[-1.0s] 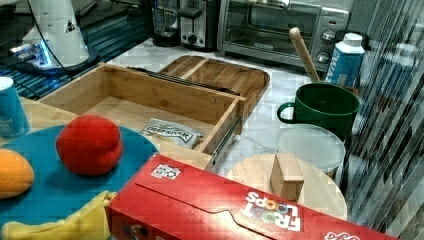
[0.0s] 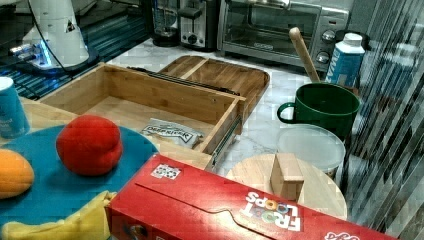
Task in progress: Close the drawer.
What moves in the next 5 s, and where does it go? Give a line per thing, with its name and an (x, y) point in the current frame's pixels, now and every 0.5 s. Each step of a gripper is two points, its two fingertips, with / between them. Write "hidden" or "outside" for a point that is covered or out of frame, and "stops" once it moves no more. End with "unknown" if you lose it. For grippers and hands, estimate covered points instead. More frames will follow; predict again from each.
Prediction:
wooden drawer with black handle: (150, 111) (150, 111) (150, 111) (150, 111) (149, 112) (146, 115) (134, 125) (120, 139) (99, 160) (94, 164) (93, 165)
black robot gripper: outside outside outside (207, 54)/(210, 56) (195, 80)/(198, 82) (183, 85)/(187, 87) (174, 95)/(178, 97) (164, 109)/(167, 110) (146, 127)/(150, 129) (140, 133)/(144, 134) (139, 134)/(143, 135)

